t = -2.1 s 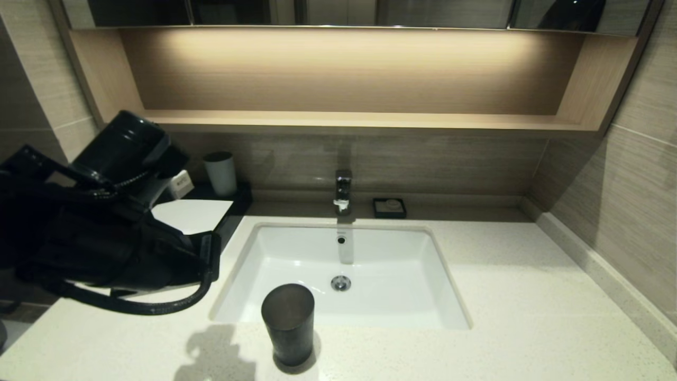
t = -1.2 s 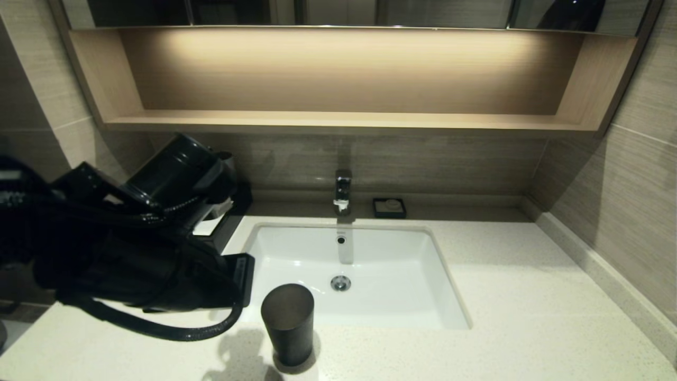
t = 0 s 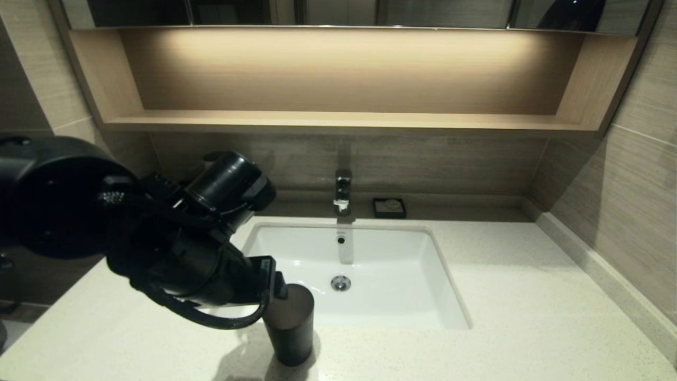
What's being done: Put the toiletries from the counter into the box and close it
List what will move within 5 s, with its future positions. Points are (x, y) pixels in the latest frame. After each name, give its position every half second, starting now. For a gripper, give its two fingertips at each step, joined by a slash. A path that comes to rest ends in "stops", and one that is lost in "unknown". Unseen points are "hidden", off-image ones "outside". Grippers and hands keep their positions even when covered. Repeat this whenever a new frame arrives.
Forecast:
robot's left gripper: (225, 296)/(284, 294) (220, 301)/(284, 299) (211, 305)/(279, 302) (195, 320)/(262, 322) (212, 327)/(271, 340) (220, 332)/(274, 353) (228, 331)/(282, 352) (236, 334)/(289, 356) (239, 336)/(291, 361) (236, 323)/(291, 346) (221, 311)/(283, 321)

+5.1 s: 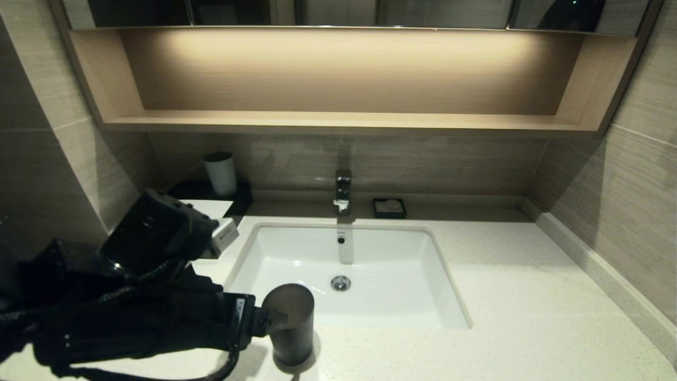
dark plastic cup: (289, 324) (289, 324) (289, 324) (289, 324) (289, 324) (289, 324) (285, 324) (272, 326) (238, 312) (195, 298) (156, 295)
robot's left gripper: (222, 310)/(284, 318) (222, 300)/(285, 300) (220, 305)/(284, 304) (221, 309)/(284, 310) (221, 311)/(285, 312) (220, 314)/(284, 316) (233, 317)/(271, 318) (247, 319)/(249, 319) (223, 307)/(226, 307) (151, 285)/(154, 285) (99, 283)/(102, 282)

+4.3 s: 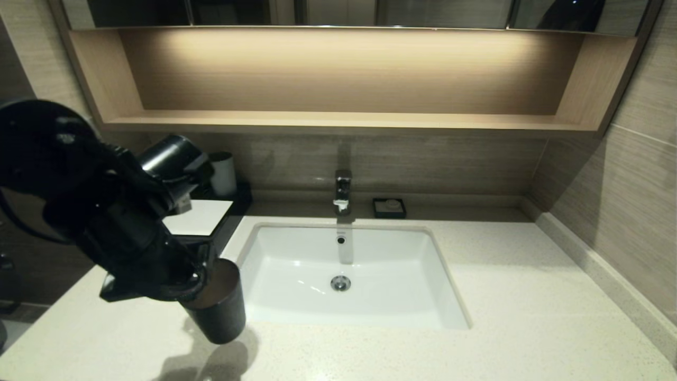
dark plastic cup: (214, 300) (174, 296) (135, 293) (99, 290) (104, 289) (107, 283) stops
robot's left gripper: (187, 295)/(190, 295) (120, 278)/(123, 277) (86, 288)/(88, 287) (67, 297)/(70, 295) (75, 295)/(78, 294) (79, 288)/(81, 287) (81, 287)/(84, 286) (81, 287)/(83, 285) (80, 288)/(82, 286) (81, 290)/(84, 288) (66, 300)/(100, 281)

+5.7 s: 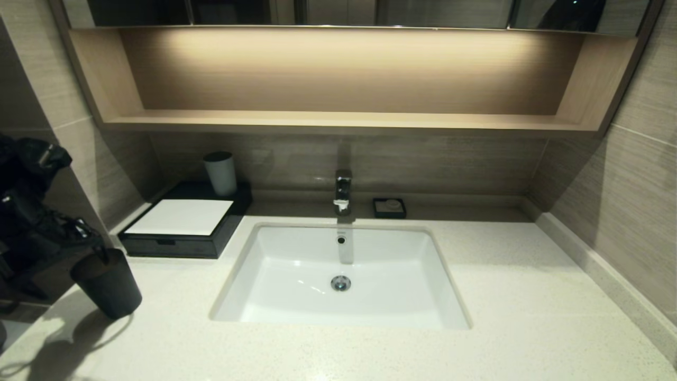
robot's left gripper: (42, 297)/(105, 263) (24, 283)/(96, 243) outside/(68, 219) outside/(26, 245) (12, 258)/(14, 257) (27, 265)/(29, 264) (46, 287)/(48, 287) (40, 327)/(42, 326) (52, 338)/(54, 337) (70, 339)/(72, 338) (73, 353)/(84, 349)

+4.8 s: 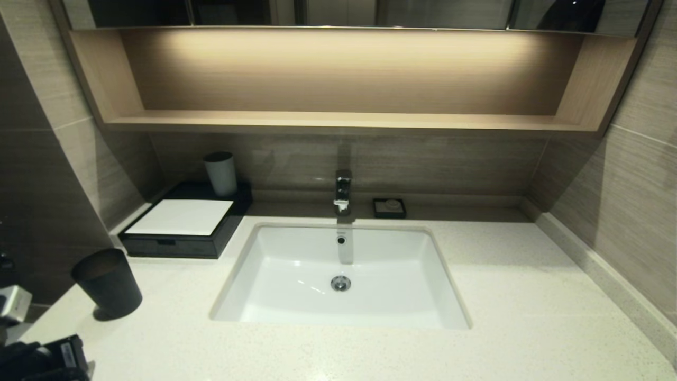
robot's left gripper: (75, 347)/(77, 346) (62, 352)/(100, 340) (59, 338)/(117, 321) (68, 332)/(129, 314) (74, 324)/(135, 307) (78, 327)/(139, 309) (80, 327)/(140, 309) (80, 323)/(140, 306) (81, 314)/(141, 299) (85, 306)/(144, 293) (88, 302)/(146, 289)

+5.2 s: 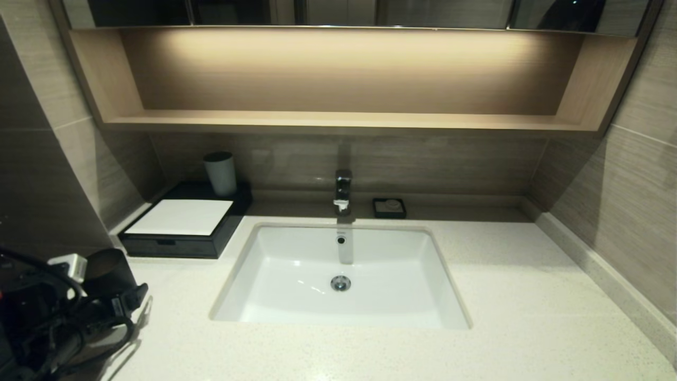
dark plastic cup: (107, 284) (107, 284) (107, 284) (107, 284) (105, 281) (102, 276) (95, 256) (88, 229) (96, 209) (112, 193) (126, 182)
robot's left gripper: (89, 302)/(147, 289) (91, 302)/(148, 290) (92, 304)/(149, 291) (92, 304)/(149, 291) (103, 302)/(138, 294) (102, 296)/(136, 288) (94, 276)/(129, 268) (85, 251)/(121, 243) (83, 223)/(119, 216) (104, 204)/(137, 199) (121, 202)/(152, 197)

